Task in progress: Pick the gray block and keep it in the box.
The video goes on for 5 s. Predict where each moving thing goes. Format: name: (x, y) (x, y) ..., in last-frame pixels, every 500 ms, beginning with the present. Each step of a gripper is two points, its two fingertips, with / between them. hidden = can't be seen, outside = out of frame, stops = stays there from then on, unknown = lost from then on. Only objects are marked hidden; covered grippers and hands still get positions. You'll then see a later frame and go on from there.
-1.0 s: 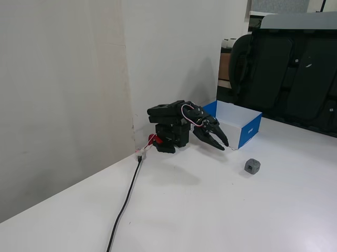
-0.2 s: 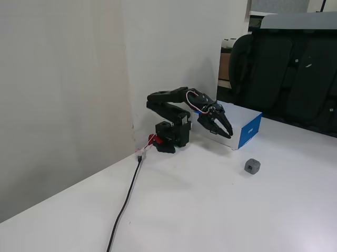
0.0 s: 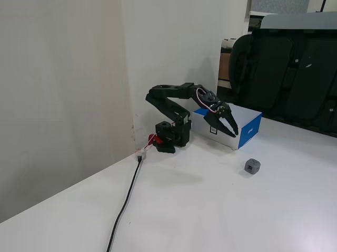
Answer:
gray block: (252, 166) (252, 166) (251, 166) (250, 165) (250, 145) (236, 97) hidden hidden hidden hidden hidden
black robot gripper: (235, 137)/(237, 134) (238, 147)/(244, 146) (241, 156)/(251, 158) (244, 166)/(258, 170) (244, 146)/(258, 148) (234, 103)/(243, 95) (233, 109)/(245, 101) (242, 101)/(245, 99) (238, 117)/(240, 114) (232, 127)/(233, 124) (226, 145)/(228, 143)

